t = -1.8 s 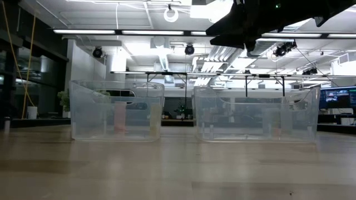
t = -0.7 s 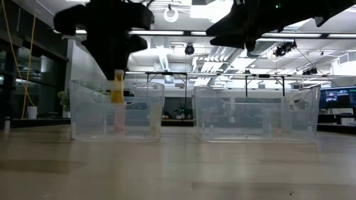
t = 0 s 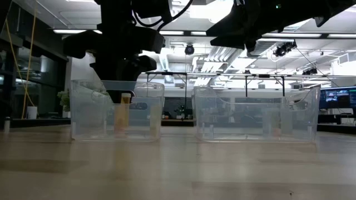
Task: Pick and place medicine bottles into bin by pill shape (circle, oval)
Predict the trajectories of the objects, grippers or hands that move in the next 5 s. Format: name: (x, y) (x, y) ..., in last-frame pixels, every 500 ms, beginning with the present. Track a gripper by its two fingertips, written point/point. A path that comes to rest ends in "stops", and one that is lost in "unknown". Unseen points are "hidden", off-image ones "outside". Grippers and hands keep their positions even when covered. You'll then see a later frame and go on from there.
small amber pill bottle: (122, 112) (122, 112) (123, 114) (125, 117) stops
robot's left gripper: (127, 95)/(119, 95) (127, 95)/(119, 95) (128, 96)/(118, 95) (130, 94)/(117, 94) (138, 61)/(129, 60) outside (117, 11)/outside (116, 5)/outside (116, 1)/outside stops
robot's right gripper: (206, 34)/(210, 43) (206, 34)/(210, 43) (206, 34)/(210, 43) (206, 34)/(210, 43) (206, 35)/(210, 43) (206, 34)/(210, 42) (206, 33)/(210, 41) (206, 33)/(210, 42) (231, 59)/(243, 61) (268, 90)/(282, 89) (277, 104)/(292, 102)

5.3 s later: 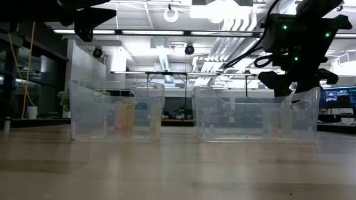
pale yellow pill bottle: (286, 118) (286, 118) (286, 118) (286, 118) (286, 118) (279, 107) (237, 69) (181, 50) (148, 82) (152, 107) (153, 109)
pale green pill bottle: (269, 121) (269, 121) (269, 121) (269, 121) (269, 121) (269, 121) (272, 123) (283, 129) stops
robot's right gripper: (277, 105)/(291, 104) (277, 106)/(293, 105) (279, 114)/(295, 112) (278, 114)/(293, 112) (281, 114)/(290, 113) (277, 105)/(284, 105) (233, 56)/(238, 58) (178, 36)/(182, 40) (143, 73)/(147, 74) (149, 94)/(153, 93) (150, 95)/(154, 94)

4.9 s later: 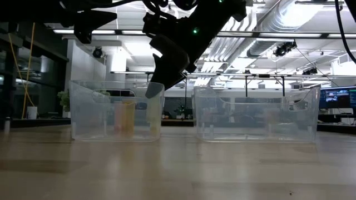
pale yellow pill bottle: (153, 107) (153, 114) stops
robot's right gripper: (150, 95)/(154, 94) (149, 94)/(153, 93) (168, 71)/(172, 67) (225, 42)/(229, 47) (234, 42)/(236, 49) (234, 43)/(237, 49) (251, 74)/(261, 77) (256, 91)/(274, 94) (257, 109)/(277, 111) (259, 110)/(276, 112) (262, 111)/(276, 112)

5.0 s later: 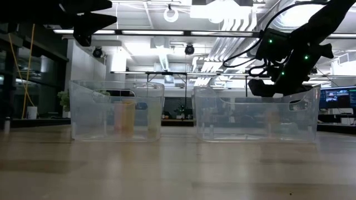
large amber pill bottle: (273, 121) (258, 109) (227, 74) (214, 46) (232, 61) (252, 98) (245, 112) (246, 116) stops
robot's right gripper: (262, 111)/(276, 112) (257, 106)/(269, 108) (210, 54)/(217, 60) (208, 33)/(212, 42) (226, 40)/(227, 52) (243, 91)/(247, 94) (235, 98)/(238, 100) (232, 96)/(239, 99) (209, 55)/(215, 59) (186, 6)/(187, 22) (188, 4)/(187, 21)

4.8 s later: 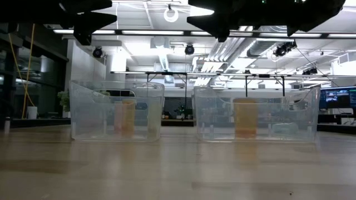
robot's left gripper: (116, 8)/outside outside outside outside outside outside outside outside outside outside (10, 27)/(7, 15)
robot's right gripper: (188, 3)/(187, 20) (187, 10)/(188, 25) (187, 11)/(188, 27) (187, 11)/(188, 28) (187, 13)/(188, 29) (187, 16)/(188, 32) (187, 21)/(189, 36) stops

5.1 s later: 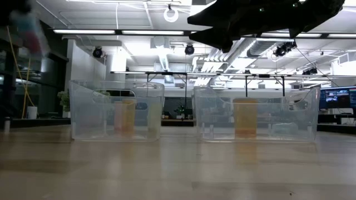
large amber pill bottle: (245, 118) (245, 118) (245, 118) (245, 118) (245, 118) (245, 118) (242, 118) (238, 118) stops
clear bottle with red pills: (31, 34) (98, 24) (132, 26) (150, 21) (184, 47) (207, 85) (203, 98) (198, 110) (195, 116) (192, 119) (192, 119)
wide clear plastic bin: (256, 116) (256, 116) (256, 116) (256, 116) (256, 116) (256, 116) (250, 116) (244, 116) (241, 116) stops
robot's left gripper: (28, 14)/(25, 2) (101, 6)/outside (122, 15)/(124, 12) (141, 6)/(143, 1) (177, 31)/(177, 26) (203, 68)/(204, 65) (198, 93)/(198, 91) (195, 94)/(194, 93) (195, 95)/(193, 93) (186, 55)/(188, 52) (145, 18)/(143, 5)
robot's right gripper: (187, 22)/(189, 37) (189, 12)/(187, 30) (190, 10)/(187, 28) outside/(192, 1) outside stops

